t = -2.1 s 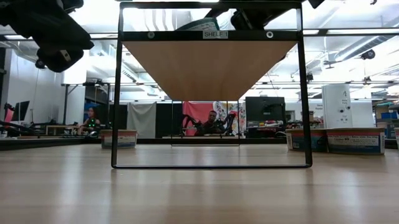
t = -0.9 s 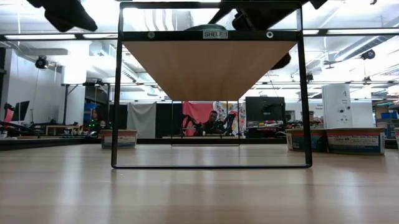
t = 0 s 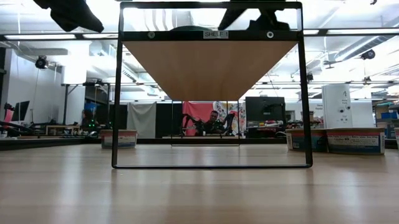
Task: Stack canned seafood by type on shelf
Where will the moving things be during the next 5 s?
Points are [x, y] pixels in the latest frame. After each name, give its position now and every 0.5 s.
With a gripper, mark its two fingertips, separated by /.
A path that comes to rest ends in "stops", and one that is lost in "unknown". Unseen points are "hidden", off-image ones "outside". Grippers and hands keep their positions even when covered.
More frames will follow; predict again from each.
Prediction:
green-labeled seafood can: [191, 36] [188, 35] [184, 35] [184, 35] [184, 35] [184, 35] [184, 35] [184, 35] [182, 35] [179, 34] [178, 34]
blue and pink salmon can: [355, 141] [355, 141] [355, 141] [355, 141] [355, 141] [355, 141] [355, 141] [354, 141] [358, 143] [363, 145] [368, 146]
wooden shelf with black frame: [211, 85] [210, 85] [210, 85] [210, 85] [210, 85] [210, 85] [210, 85] [210, 85] [207, 85] [202, 84] [201, 83]
robot's left gripper: [102, 30]/[101, 27] [104, 29]/[103, 27] [105, 27]/[104, 25] outside outside outside outside outside stops
robot's right gripper: [221, 43]/[232, 58] [218, 70]/[218, 71] [219, 60]/[219, 60] [270, 48]/[270, 48] [347, 83]/[348, 83] [355, 130]/[355, 130] [334, 127]/[335, 127] [346, 139]/[346, 139] [351, 141]/[352, 141] [349, 149]/[350, 149] [392, 140]/[393, 141]

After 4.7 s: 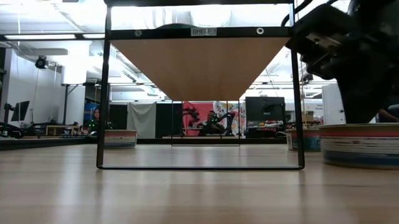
blue and pink salmon can: [365, 146] [370, 146] [374, 147] [374, 147] [374, 147] [374, 147] [374, 147] [374, 147] [371, 148] [383, 155] [388, 157]
robot's right gripper: [358, 145]/[359, 145] outside [296, 28]/[296, 29] [289, 53]/[289, 53] [307, 26]/[307, 26] [386, 85]/[386, 85] outside [383, 115]/[383, 115] [371, 145]/[371, 145] [386, 122]/[386, 122] outside

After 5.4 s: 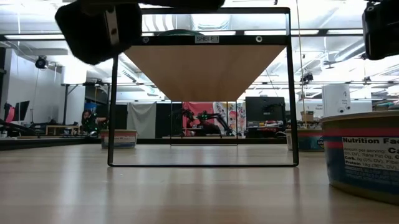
blue and pink salmon can: [388, 157] [372, 162] [367, 162] [362, 163] [360, 163] [360, 163] [360, 163] [360, 163] [360, 163] [354, 153] [345, 138]
robot's left gripper: outside [255, 2]/[255, 2] [253, 11]/outside [251, 19]/outside [251, 21]/outside [265, 14]/[266, 13] [341, 43]/[341, 43] [358, 87]/[358, 87] [343, 113]/[343, 113] [335, 123]/[335, 123] [330, 132]/[330, 132]
robot's right gripper: outside outside outside [391, 135]/[391, 136] [385, 125]/[385, 126] outside [385, 114]/[385, 115] [395, 110]/[395, 119] [374, 122]/[377, 152] [378, 124]/[379, 162] [367, 108]/[369, 155]

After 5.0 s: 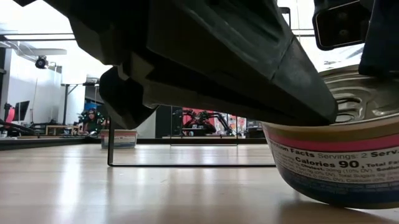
blue and pink salmon can: [345, 138] [344, 134] [314, 121] [320, 122] [321, 122] [316, 122] [320, 122] [323, 123] stops
robot's left gripper: [330, 132]/[330, 132] [341, 141]/[341, 141] [346, 163]/[346, 163] [351, 164]/[351, 164] [324, 109]/[335, 102] [241, 45]/outside [237, 71]/[294, 41] [255, 74]/[321, 36] [268, 90]/[341, 56] [279, 104]/[353, 80] [288, 108]/[357, 89]
robot's right gripper: [367, 108]/[369, 155] [363, 107]/[364, 155] [368, 105]/[354, 150] outside/[355, 141] [392, 103]/[344, 132] [384, 105]/[339, 132] [383, 105]/[338, 132] [379, 105]/[335, 131] [376, 105]/[333, 130] [373, 105]/[331, 130] [371, 106]/[332, 129]

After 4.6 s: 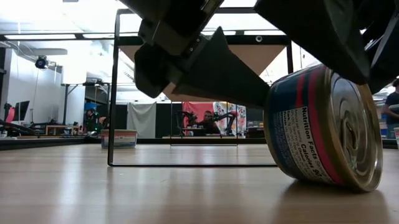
blue and pink salmon can: [323, 123] [324, 122] [319, 116] [295, 95] hidden hidden hidden hidden hidden [176, 32] [176, 39]
robot's left gripper: [284, 106]/[363, 80] [292, 105]/[361, 87] [301, 106]/[356, 91] [261, 45]/[308, 4] outside outside outside outside [168, 17]/[171, 0] [164, 42]/[167, 26] [166, 48]/[170, 33]
robot's right gripper: [373, 105]/[331, 130] [370, 107]/[332, 128] [370, 104]/[332, 125] [367, 61]/[330, 95] [365, 24]/[329, 66] outside/[330, 15] outside/[270, 8] [240, 35]/[242, 40] [237, 47]/[238, 47] stops

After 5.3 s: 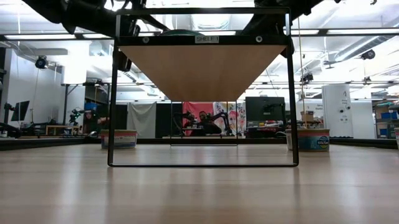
robot's left gripper: [166, 48]/[170, 33] [167, 52]/[171, 34] [166, 56]/[172, 37] [166, 56]/[173, 33] [163, 58]/[172, 35] [162, 59]/[172, 34] [164, 56]/[174, 31] [170, 59]/[183, 35] [168, 61]/[182, 37] [168, 59]/[184, 32] [163, 59]/[179, 34]

